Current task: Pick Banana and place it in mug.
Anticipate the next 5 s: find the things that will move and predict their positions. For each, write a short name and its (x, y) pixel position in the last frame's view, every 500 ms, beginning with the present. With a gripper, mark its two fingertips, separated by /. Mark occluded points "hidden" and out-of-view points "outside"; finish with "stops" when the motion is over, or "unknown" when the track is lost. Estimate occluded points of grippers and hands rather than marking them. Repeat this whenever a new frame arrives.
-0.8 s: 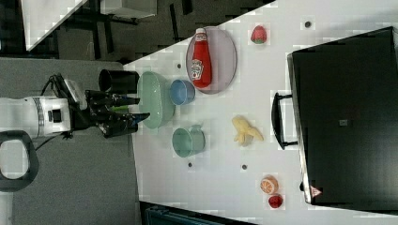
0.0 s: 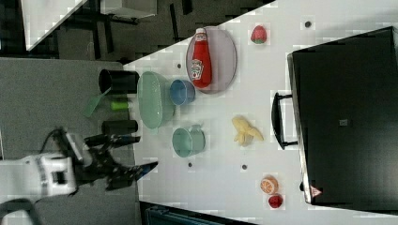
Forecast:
yellow peeled toy banana: (246, 130) (246, 130) (246, 130) (246, 131) (242, 132) (217, 132) (191, 132) (166, 140) (151, 149) (160, 147) (176, 144)
black robot gripper: (139, 139)/(157, 163) (180, 138)/(194, 154) (221, 138)/(231, 144) (242, 137)/(249, 139) (246, 137)/(249, 138) (221, 138)/(224, 139) (196, 139)/(199, 140) (170, 147)/(173, 148) (154, 155)/(157, 157) (158, 153)/(163, 156) (163, 146)/(171, 152)

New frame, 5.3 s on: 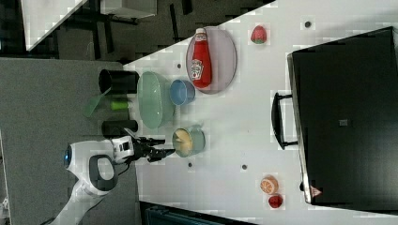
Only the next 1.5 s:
black robot gripper: (165, 142)/(175, 150) (154, 138)/(163, 155) (142, 134)/(152, 160) (130, 131)/(140, 165)

